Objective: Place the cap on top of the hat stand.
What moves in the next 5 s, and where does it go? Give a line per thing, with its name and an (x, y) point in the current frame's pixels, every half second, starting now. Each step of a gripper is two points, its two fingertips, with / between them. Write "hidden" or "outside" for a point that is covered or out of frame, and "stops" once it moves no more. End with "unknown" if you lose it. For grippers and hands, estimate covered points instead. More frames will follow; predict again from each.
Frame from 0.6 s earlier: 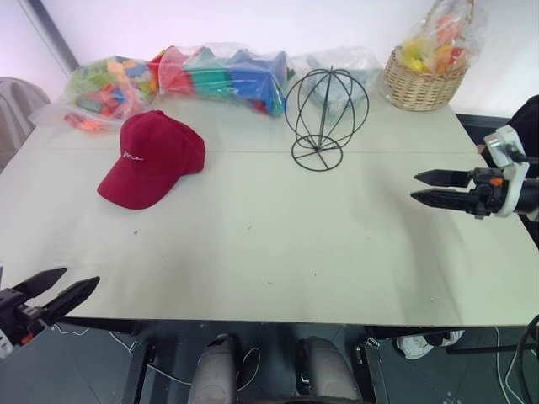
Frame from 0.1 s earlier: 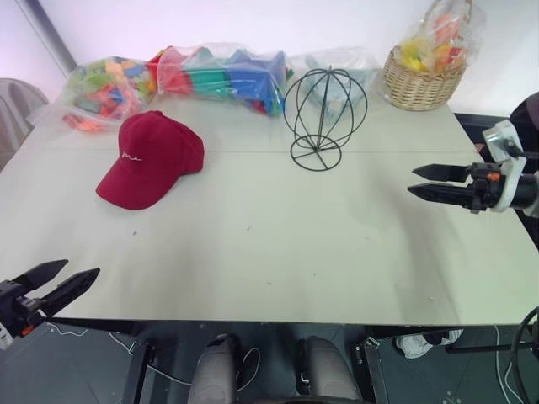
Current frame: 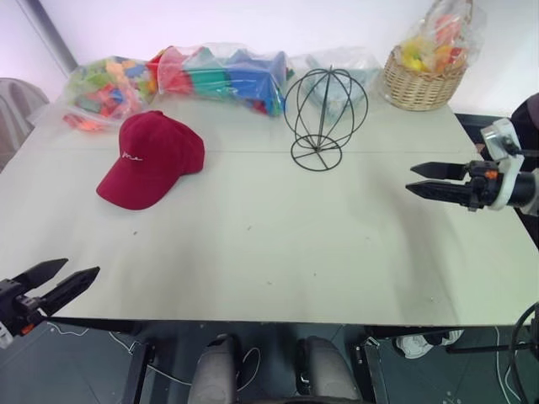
red baseball cap: (152, 159) (152, 159) (152, 159) (152, 159) (152, 159) (153, 159) (162, 155) (198, 109) (235, 64) (275, 48) (310, 47)
left gripper: (68, 258)/(100, 267) (47, 231)/(76, 252) (26, 204)/(53, 238) (62, 196)/(72, 226) (89, 180)/(95, 207) (119, 178)/(124, 202) (140, 180)/(142, 189) (177, 145)/(179, 153) (215, 109)/(216, 116) (260, 96)/(260, 103) (301, 95)/(300, 102)
right gripper: (410, 168)/(405, 186) (407, 164)/(401, 181) (404, 159)/(397, 175) (390, 166)/(391, 184) (382, 169)/(384, 192) (379, 170)/(379, 192) (376, 171)/(374, 192) (409, 151)/(402, 172) (441, 132)/(431, 151) (460, 129)/(447, 147) (471, 132)/(458, 150)

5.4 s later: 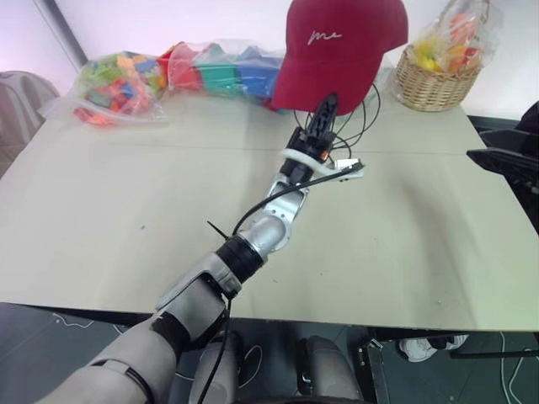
red baseball cap: (339, 46) (329, 70) (320, 96) (319, 108) (322, 107) (325, 106) (325, 107) (323, 109) (314, 123) (312, 127) (310, 130)
left gripper: (334, 94)/(333, 102) (331, 117)/(330, 123) (326, 140)/(325, 146) (326, 152)/(325, 157) (330, 151)/(328, 156) (333, 150)/(331, 155) (339, 147)/(332, 158) (349, 143)/(332, 163) (354, 174)/(339, 198) (261, 149)/(286, 158) (113, 194)/(175, 191)
right gripper: (479, 134)/(466, 152) (481, 141)/(468, 159) (481, 147)/(469, 164) (481, 147)/(468, 165) (476, 145)/(462, 163) (472, 143)/(456, 161) (468, 141)/(453, 159) (467, 141)/(451, 158) (466, 143)/(451, 161) (468, 141)/(455, 160) (460, 151)/(446, 166)

